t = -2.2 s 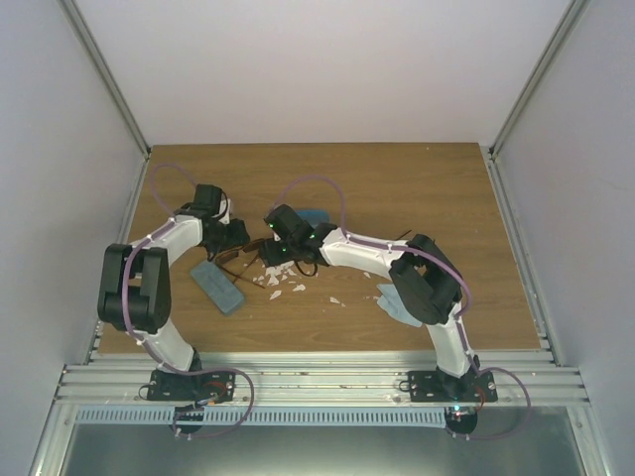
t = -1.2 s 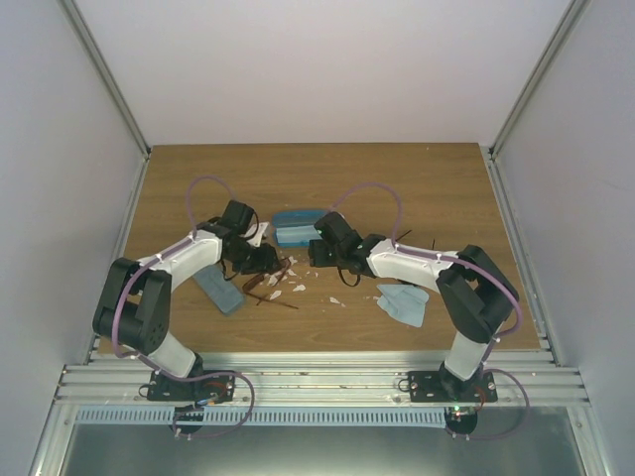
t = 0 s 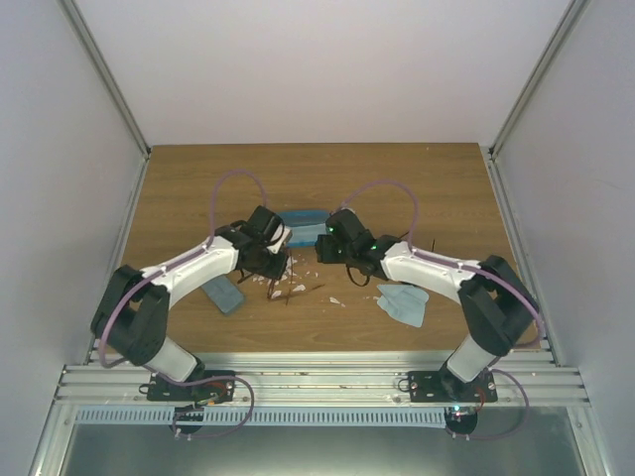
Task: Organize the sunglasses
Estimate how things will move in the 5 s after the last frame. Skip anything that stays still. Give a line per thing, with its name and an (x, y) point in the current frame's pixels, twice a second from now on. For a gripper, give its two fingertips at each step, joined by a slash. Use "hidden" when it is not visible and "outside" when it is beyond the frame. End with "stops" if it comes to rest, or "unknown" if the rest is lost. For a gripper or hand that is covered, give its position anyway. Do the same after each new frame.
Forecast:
brown sunglasses: (283, 281) (291, 264) (300, 248) (298, 241) (298, 237) (299, 235) hidden hidden hidden hidden hidden
robot's left gripper: (279, 269)/(281, 270) (300, 241)/(301, 242) (300, 239)/(302, 239) (287, 221)/(289, 221) (299, 231)/(301, 231) (301, 230)/(302, 231) (305, 222)/(306, 224) (310, 217)/(311, 219) (307, 223)/(307, 225) (307, 226)/(307, 228) (304, 229)/(306, 241)
robot's right gripper: (317, 245)/(338, 245) (313, 224)/(318, 224) (314, 228)/(318, 227) (315, 252)/(321, 248) (302, 250)/(306, 247) (324, 235)/(331, 232) (342, 256)/(349, 256) (350, 257)/(356, 258) (352, 258)/(359, 259) stops

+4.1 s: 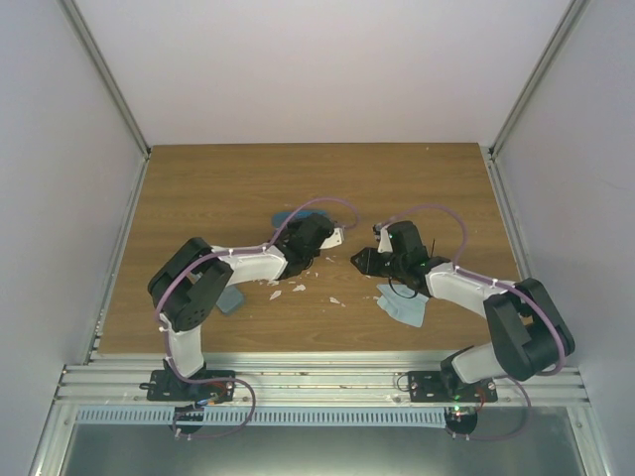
blue glasses case: (301, 228) (301, 230) (301, 232) (301, 234) (301, 234) (301, 234) (301, 235) (302, 237) (303, 239) stops
robot's left gripper: (307, 224)/(307, 226) (306, 227)/(307, 229) (303, 229)/(305, 244) (297, 226)/(304, 245) (297, 212)/(312, 227) (285, 197)/(299, 201) (289, 213)/(298, 213) (292, 219)/(300, 219) (294, 228)/(301, 228) (305, 234)/(313, 234) (306, 236)/(312, 236)
robot's right gripper: (352, 259)/(359, 260) (353, 260)/(360, 262) (353, 260)/(360, 261) (354, 260)/(361, 261) (347, 255)/(354, 256) (324, 258)/(329, 258) (318, 259)/(322, 258) (320, 248)/(324, 248) stops

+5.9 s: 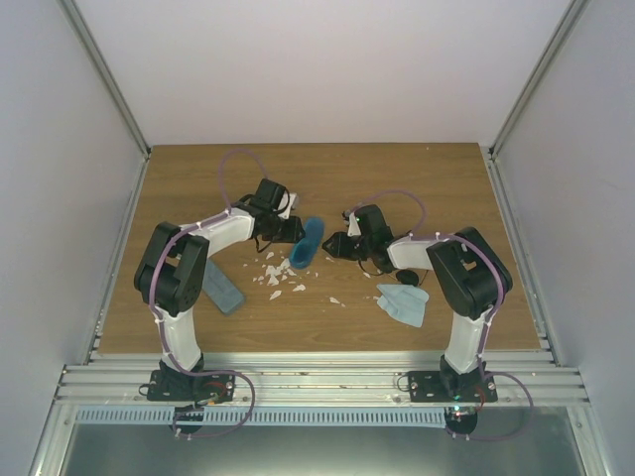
robot's left gripper: (294, 236)/(305, 236) (297, 243)/(311, 243) (300, 243)/(312, 243) (300, 242)/(312, 243) (300, 242)/(312, 243) (300, 242)/(312, 243) (304, 242)/(314, 243) stops
robot's right gripper: (324, 246)/(331, 247) (324, 243)/(333, 245) (318, 221)/(332, 223) (317, 226)/(330, 228) (319, 225)/(327, 227) (324, 238)/(339, 237) (303, 272)/(317, 262) (308, 270)/(318, 264) (315, 267)/(319, 265) (313, 269)/(321, 265) (310, 270)/(321, 264)

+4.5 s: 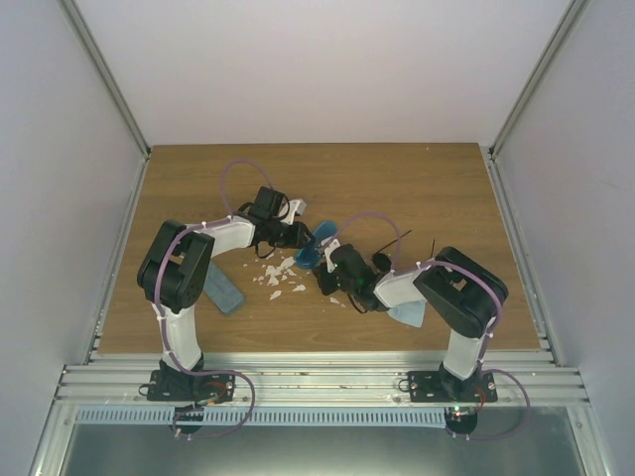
robot's left gripper: (307, 243)/(314, 243) (307, 243)/(314, 243) (307, 244)/(314, 243) (308, 244)/(314, 243) (307, 243)/(313, 242) (302, 256)/(309, 254) (295, 262)/(306, 260) (306, 257)/(317, 253) (310, 256)/(320, 252) (317, 259)/(326, 253) (316, 254)/(330, 245)
robot's right gripper: (313, 270)/(321, 266) (310, 270)/(321, 264) (308, 268)/(320, 263) (309, 268)/(318, 265) (317, 263)/(323, 261) (329, 257)/(338, 255) (335, 252)/(347, 252) (322, 251)/(337, 252) (325, 254)/(337, 255) (330, 261)/(342, 263) (335, 254)/(347, 256)

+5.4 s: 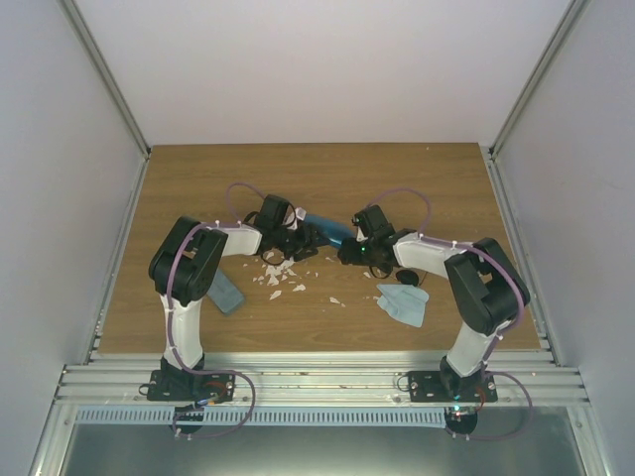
blue glasses case: (329, 232) (329, 231) (329, 230) (328, 230) (327, 229) (330, 227) (335, 227) (341, 229) stops
robot's left gripper: (317, 252)/(329, 242) (318, 250)/(330, 240) (315, 242)/(329, 228) (317, 238)/(329, 227) (318, 239)/(329, 227) (318, 238)/(329, 227) (328, 231)/(338, 226) (332, 234)/(341, 233) (329, 233)/(339, 232) (295, 209)/(315, 205) (260, 229)/(283, 224)
robot's right gripper: (339, 254)/(355, 256) (338, 237)/(358, 237) (344, 231)/(364, 233) (341, 237)/(358, 239) (334, 240)/(348, 243) (335, 240)/(345, 243) (351, 224)/(367, 228) (347, 206)/(365, 211) (348, 209)/(364, 214) (338, 212)/(367, 216) (321, 252)/(351, 253)

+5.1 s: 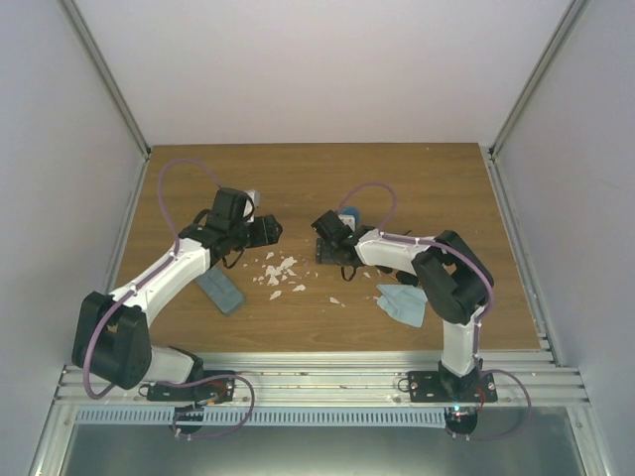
blue glasses case: (343, 231) (348, 224) (364, 204) (376, 193) stops
grey rectangular glasses case: (217, 287) (217, 287) (217, 287) (217, 287) (217, 287) (218, 287) (223, 287) (231, 287) (292, 242) (331, 205) (322, 201)
robot's left gripper: (258, 233)/(282, 228) (258, 240)/(281, 236) (260, 242)/(283, 237) (245, 236)/(268, 229) (202, 203)/(234, 192) (174, 186)/(215, 178) (176, 197)/(217, 190) (182, 208)/(221, 201) (224, 226)/(251, 224) (287, 230)/(299, 234) (310, 220)/(314, 225)
robot's right gripper: (323, 252)/(352, 254) (338, 243)/(359, 245) (358, 216)/(377, 217) (362, 208)/(391, 208) (307, 212)/(341, 205) (220, 294)/(247, 271) (214, 314)/(239, 287) (235, 309)/(254, 292) (303, 253)/(328, 246) (331, 229)/(350, 226) (319, 235)/(324, 231)

